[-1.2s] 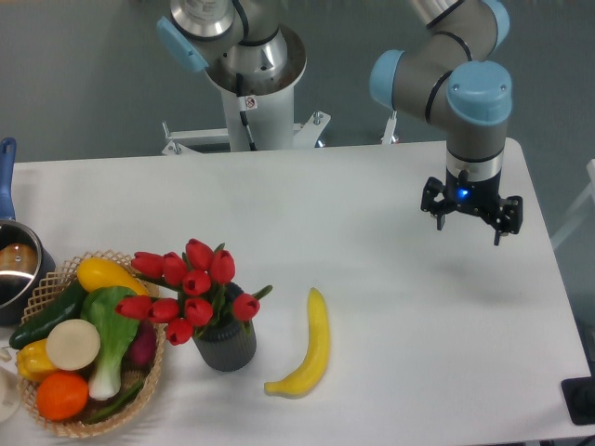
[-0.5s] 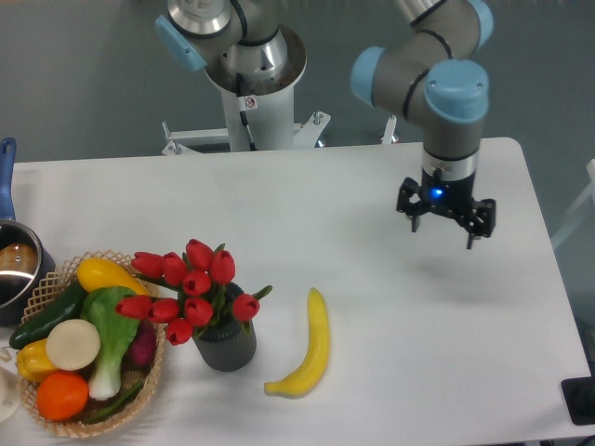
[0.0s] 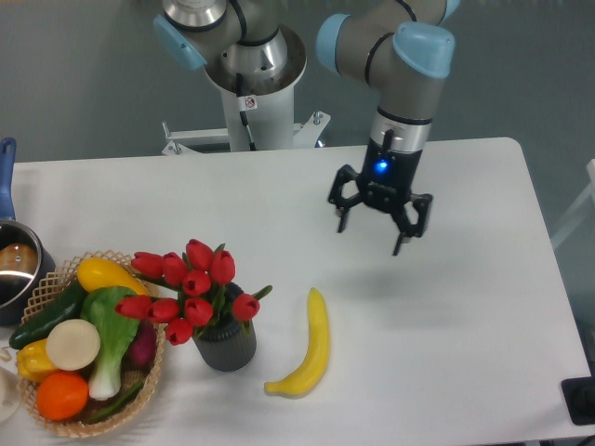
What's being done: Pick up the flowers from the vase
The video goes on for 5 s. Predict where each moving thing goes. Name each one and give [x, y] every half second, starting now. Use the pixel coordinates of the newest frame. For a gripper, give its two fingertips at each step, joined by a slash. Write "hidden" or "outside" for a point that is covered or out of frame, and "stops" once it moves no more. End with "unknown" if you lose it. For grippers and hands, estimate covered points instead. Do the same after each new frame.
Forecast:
red tulip bouquet: [192, 294] [192, 294] [192, 294] [191, 294] [189, 295] [185, 301] [181, 283] [183, 261] [183, 230] [246, 203] [389, 213]
gripper: [390, 250]/[340, 229] [306, 277]/[258, 244] [281, 300]/[235, 260] [247, 320]/[206, 276] [233, 321]/[196, 278] [211, 302]/[211, 302] [200, 284]/[200, 284] [208, 270]/[208, 270] [208, 246]/[208, 246] [233, 211]/[233, 211] [415, 230]/[415, 230]

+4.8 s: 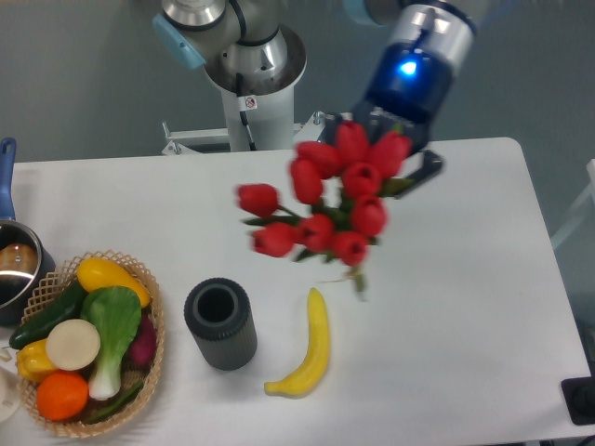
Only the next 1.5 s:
red tulip bouquet: [333, 203] [459, 226] [502, 227] [489, 259]
gripper: [353, 220]/[353, 220] [473, 235]/[473, 235] [515, 221]/[515, 221] [500, 236]/[500, 236]

